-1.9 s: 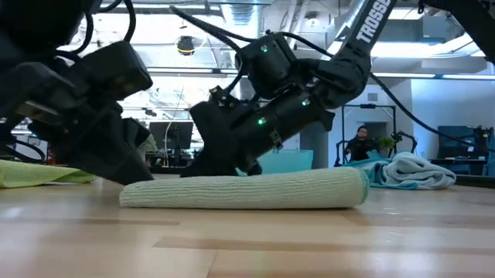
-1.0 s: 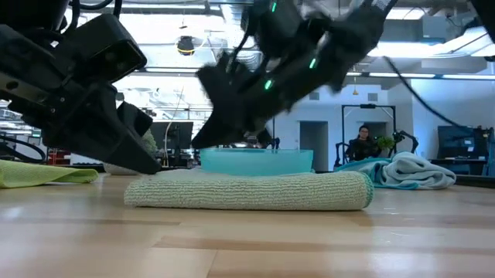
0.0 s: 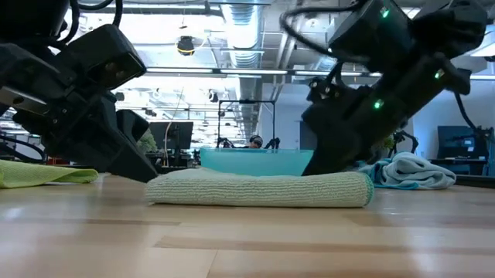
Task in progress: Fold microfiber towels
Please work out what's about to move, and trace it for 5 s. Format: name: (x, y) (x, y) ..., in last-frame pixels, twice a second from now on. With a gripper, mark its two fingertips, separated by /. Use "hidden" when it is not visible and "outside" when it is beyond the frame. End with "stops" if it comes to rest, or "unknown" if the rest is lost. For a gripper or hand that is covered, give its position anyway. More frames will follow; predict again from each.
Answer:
pale green microfiber towel: (259, 188) (261, 188) (263, 188) (262, 188) (261, 188) (261, 188) (261, 188) (262, 186) (261, 182) (262, 173) (271, 161)
robot's left gripper: (155, 181)/(155, 181) (154, 181)/(154, 181) (175, 143)/(175, 143) (208, 147)/(208, 147) (200, 173)/(200, 173) (206, 168)/(206, 168) (222, 158)/(222, 158) (223, 160)/(223, 160) (214, 172)/(214, 172) (202, 163)/(202, 163) (177, 175)/(177, 175)
robot's right gripper: (301, 181)/(302, 181) (297, 186)/(298, 186) (295, 176)/(297, 176) (293, 182)/(295, 182) (294, 172)/(295, 172) (260, 112)/(260, 114) (240, 192)/(228, 174) (242, 207)/(235, 193) (229, 188)/(228, 187) (241, 169)/(240, 168) (240, 124)/(239, 124)

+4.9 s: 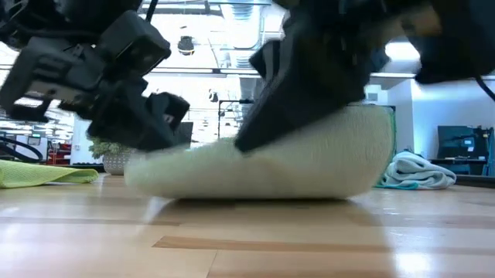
pale green microfiber towel: (267, 162) (285, 159) (304, 155) (313, 155) (324, 158) (336, 154) (344, 150) (333, 151) (344, 152) (361, 179) (364, 218)
robot's left gripper: (177, 161)/(177, 161) (169, 172)/(169, 172) (195, 176)/(195, 176) (212, 141)/(212, 141) (208, 213)/(208, 213) (235, 194)/(235, 194) (250, 209)/(250, 209) (247, 198)/(247, 198) (231, 181)/(231, 181) (231, 177)/(231, 177) (279, 172)/(279, 172)
robot's right gripper: (241, 141)/(240, 141) (264, 129)/(263, 129) (277, 122)/(276, 123) (284, 125)/(283, 125) (306, 128)/(303, 128) (328, 128)/(326, 128) (313, 109)/(312, 109) (308, 132)/(308, 132) (338, 106)/(335, 108) outside/(451, 105) outside/(392, 125)

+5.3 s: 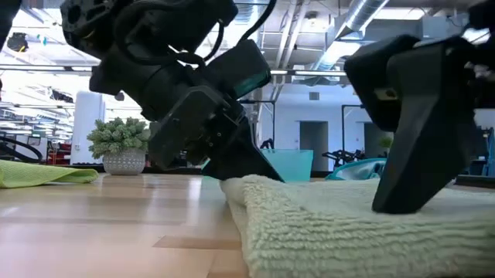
pale green microfiber towel: (364, 218) (364, 216) (379, 125) (360, 150) (354, 146) (346, 147) (330, 163) (330, 171) (325, 169) (337, 157) (358, 144)
robot's left gripper: (282, 207)/(282, 207) (277, 179)/(277, 179) (269, 202)/(269, 202) (252, 147)/(252, 147) (254, 199)/(254, 199) (239, 165)/(239, 165) (207, 134)/(207, 134) (202, 137)/(202, 137) (206, 144)/(206, 144) stops
robot's right gripper: outside/(390, 222) (449, 271)/(424, 256) (358, 52)/(353, 55) (316, 103)/(314, 104) (319, 86)/(318, 87) (295, 109)/(294, 111) (279, 150)/(279, 151) (286, 164)/(286, 164) (282, 157)/(282, 157) (297, 122)/(297, 123) (313, 107)/(313, 108)

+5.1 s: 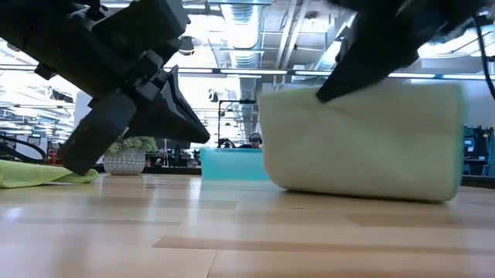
pale green microfiber towel: (362, 142) (410, 127) (404, 119) (393, 129) (377, 152) (368, 165) (370, 164) (370, 165) (392, 151) (406, 137) (394, 140)
robot's left gripper: (208, 138)/(208, 138) (253, 199)/(253, 199) (256, 176)/(256, 176) (250, 165)/(250, 165) (235, 175)/(235, 175) (236, 177)/(236, 177) (236, 177)/(236, 177) (236, 177)/(236, 177) (211, 147)/(211, 147) (297, 158)/(297, 158) (296, 198)/(296, 198)
robot's right gripper: (324, 95)/(323, 95) outside/(406, 2) (393, 12)/(388, 16) (354, 95)/(351, 98) (317, 123)/(315, 124) (301, 154)/(301, 155) (307, 147)/(306, 148) (319, 144)/(319, 144) (344, 113)/(342, 114) (373, 61)/(367, 65) (349, 84)/(347, 86)

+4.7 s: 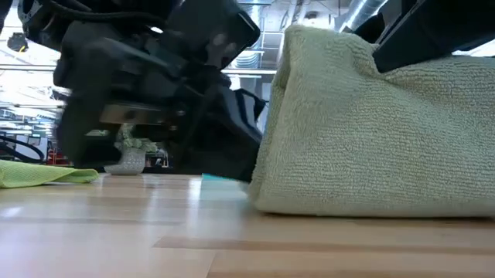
pale green microfiber towel: (406, 135) (388, 143) (375, 148) (377, 162) (379, 179) (377, 179) (373, 180) (371, 182) (361, 183) (354, 181) (356, 180)
robot's left gripper: (298, 188)/(298, 188) (293, 179)/(293, 179) (244, 179)/(244, 179) (258, 212)/(258, 212) (240, 160)/(240, 160) (236, 148)/(236, 148) (246, 122)/(246, 122) (275, 110)/(275, 110) (260, 159)/(260, 159) (260, 120)/(260, 120) (266, 188)/(266, 188)
robot's right gripper: (375, 64)/(369, 68) (328, 90)/(327, 92) (327, 95)/(326, 97) (301, 119)/(300, 121) (318, 178)/(317, 179) (314, 160)/(311, 165) (301, 141)/(300, 146) (322, 144)/(318, 153) (362, 161)/(358, 163) (368, 151)/(367, 151) (380, 195)/(379, 195)

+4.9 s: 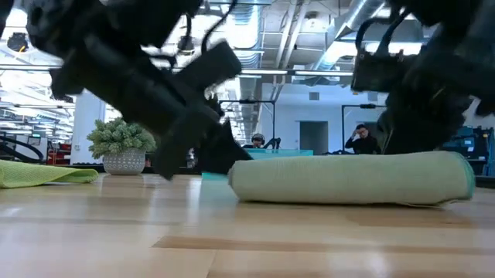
pale green microfiber towel: (353, 179) (361, 183) (356, 181) (352, 181) (351, 178) (348, 171) (346, 164) (310, 133) (253, 97) (249, 155) (246, 133)
robot's left gripper: (265, 181)/(265, 181) (269, 155)/(269, 155) (264, 193)/(264, 193) (265, 148)/(265, 148) (268, 165)/(268, 165) (266, 186)/(266, 186) (247, 150)/(247, 150) (146, 154)/(146, 154) (136, 145)/(136, 145) (136, 139)/(136, 139) (145, 135)/(145, 135)
robot's right gripper: (380, 187)/(379, 187) (377, 161)/(376, 161) (377, 193)/(377, 193) (329, 123)/(329, 125) (346, 133)/(315, 133) (341, 213)/(314, 181) (333, 201)/(327, 193) (274, 48)/(272, 50) (248, 93)/(249, 93) (243, 152)/(243, 150) (244, 120)/(244, 120)

